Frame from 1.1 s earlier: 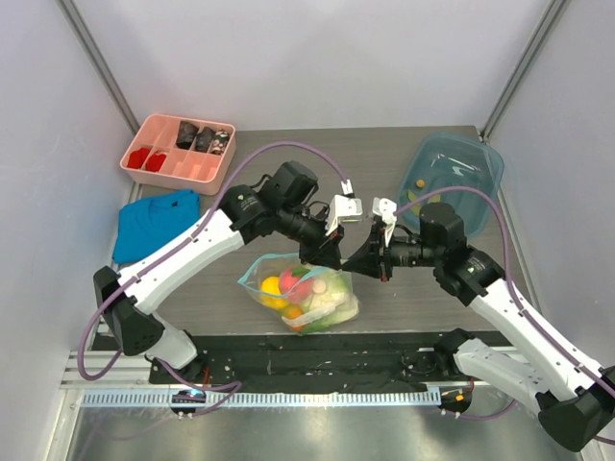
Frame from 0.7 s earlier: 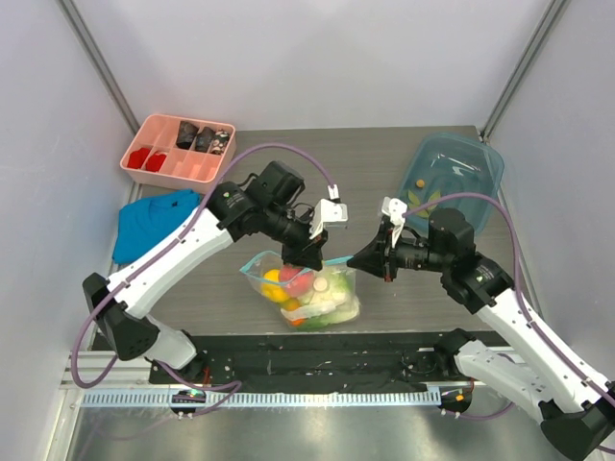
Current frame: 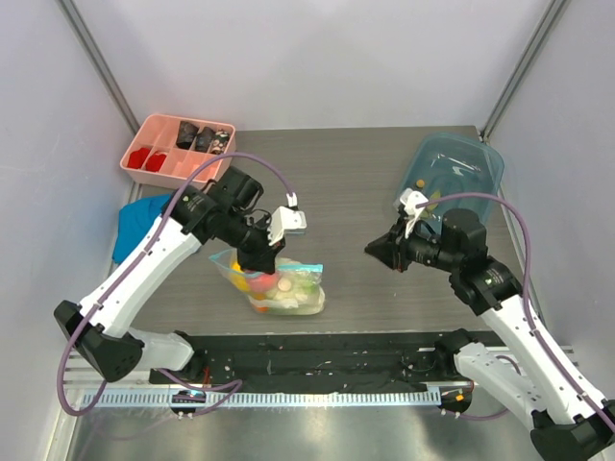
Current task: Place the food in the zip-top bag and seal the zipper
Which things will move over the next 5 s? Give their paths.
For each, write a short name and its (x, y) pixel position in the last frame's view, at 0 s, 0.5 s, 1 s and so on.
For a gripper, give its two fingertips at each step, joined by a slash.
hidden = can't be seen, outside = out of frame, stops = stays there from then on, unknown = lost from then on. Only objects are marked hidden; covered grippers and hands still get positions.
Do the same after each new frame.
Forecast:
clear zip-top bag of food: (272, 284) (285, 287) (298, 290) (296, 291) (303, 290) (305, 289) (305, 290) (305, 290) (312, 289) stops
robot's left gripper: (275, 269)/(275, 272) (303, 268)/(303, 270) (309, 268)/(310, 270) (308, 277)/(308, 279) (309, 261)/(310, 271) (311, 264)/(312, 270) (314, 265)/(314, 267) (309, 266)/(309, 266) (285, 264)/(285, 264) (264, 262)/(264, 263) (270, 241)/(275, 263)
robot's right gripper: (365, 248)/(368, 245) (330, 273)/(335, 248) (327, 264)/(327, 264) (327, 274)/(327, 274) (329, 266)/(329, 266) (329, 266)/(329, 266) (329, 266)/(329, 266) (331, 266)/(331, 266) (343, 262)/(343, 262) (353, 262)/(353, 261) (351, 260)/(351, 259)

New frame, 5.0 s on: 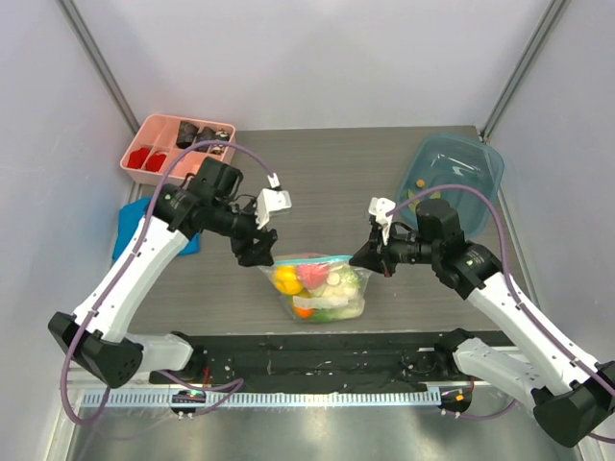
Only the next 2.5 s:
clear zip-top bag of food: (317, 288) (318, 291) (315, 288) (317, 277) (318, 261) (318, 260)
robot's left gripper: (270, 241)/(275, 263) (296, 273)/(296, 273) (294, 274)/(294, 274) (290, 238)/(292, 242) (254, 186)/(278, 205) (226, 211)/(256, 217)
robot's right gripper: (351, 260)/(351, 259) (351, 262)/(351, 262) (352, 262)/(352, 262) (342, 230)/(343, 228) (369, 199)/(393, 186) (403, 204)/(430, 204)

